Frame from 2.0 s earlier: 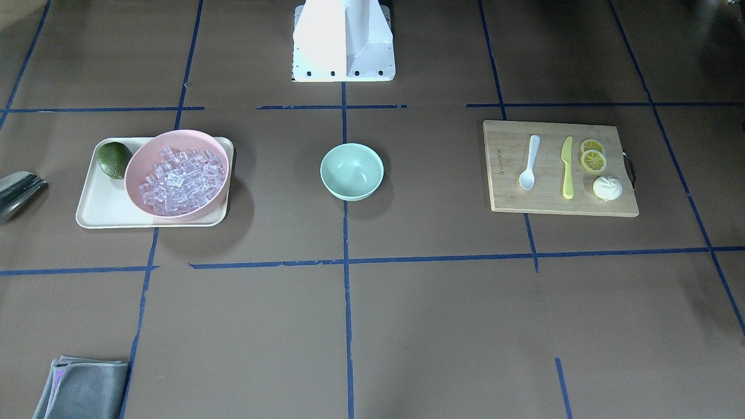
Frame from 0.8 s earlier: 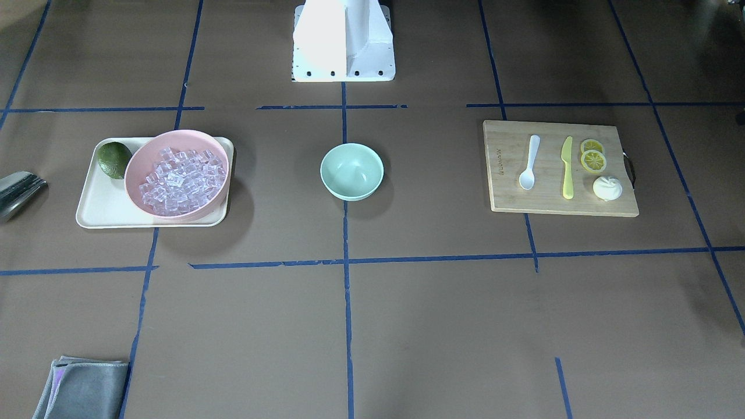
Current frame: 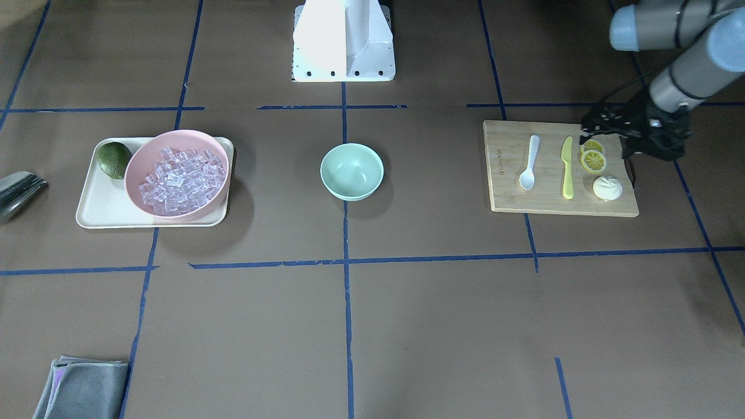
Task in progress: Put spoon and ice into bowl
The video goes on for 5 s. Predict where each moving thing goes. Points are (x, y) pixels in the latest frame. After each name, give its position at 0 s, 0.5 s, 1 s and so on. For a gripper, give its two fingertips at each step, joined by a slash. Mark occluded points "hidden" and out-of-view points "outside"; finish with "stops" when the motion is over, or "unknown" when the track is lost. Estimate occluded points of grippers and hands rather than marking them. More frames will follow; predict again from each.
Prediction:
white plastic spoon: (530, 164) (530, 164) (530, 164) (530, 164) (530, 164) (530, 164) (532, 164) (525, 162) (509, 160) (431, 152) (395, 154)
robot's left gripper: (627, 156)/(587, 143) (565, 162)/(528, 149) (553, 167)/(518, 154) (549, 171)/(517, 159) (544, 170)/(521, 162) (545, 171)/(522, 163) (540, 170)/(527, 165) (535, 168)/(529, 166) (511, 164)/(505, 163) (430, 156)/(424, 155) (373, 156)/(367, 155)

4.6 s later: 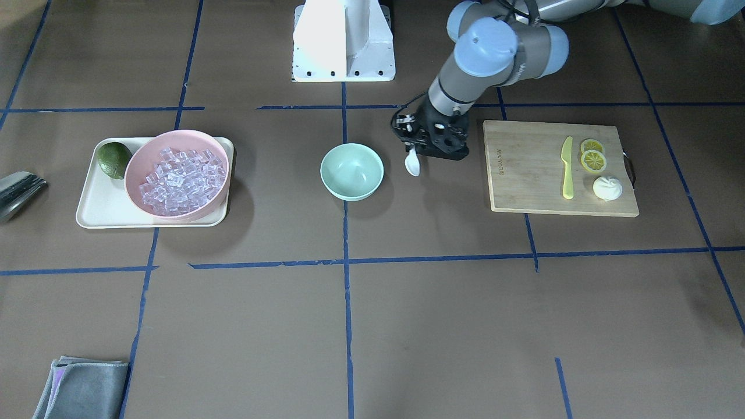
white plastic spoon: (413, 150) (390, 156) (366, 161) (353, 163) stops
robot's left gripper: (415, 153)/(409, 152) (366, 158)/(360, 157) (358, 166)/(352, 165) (366, 165)/(343, 162) (367, 162)/(336, 156) (405, 155)/(374, 150) (456, 141)/(425, 138) (470, 136)/(435, 132) stops
robot's right gripper: outside outside outside outside outside (1, 148)/outside (112, 163)/(65, 167) (184, 173)/(137, 174) (197, 178)/(154, 178) (197, 176)/(158, 176) (194, 178)/(162, 177)

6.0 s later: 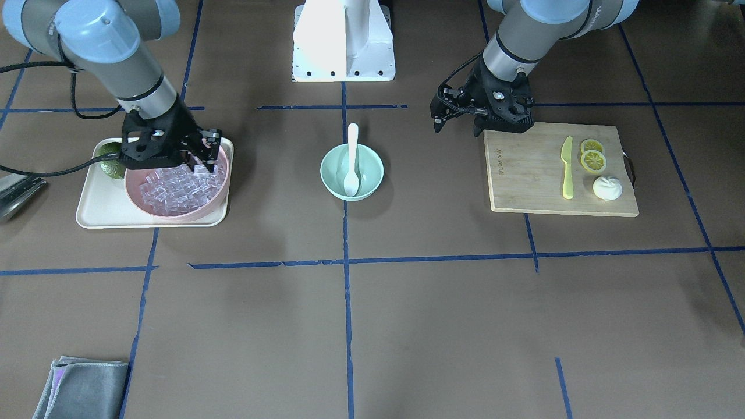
clear ice cube: (200, 169) (247, 174) (294, 179) (341, 185) stops
robot's left gripper: (473, 136)/(437, 132) (473, 136)/(437, 132) (476, 135)/(440, 132) (476, 134)/(440, 131) (507, 135)/(471, 131) (591, 139)/(554, 133) (707, 142)/(666, 133) outside/(743, 131) outside outside outside
robot's right gripper: (210, 171)/(197, 171) (297, 155)/(285, 156) (343, 171)/(332, 170) (361, 169)/(329, 168) (298, 163)/(257, 162) (144, 153)/(100, 152) outside outside outside stops

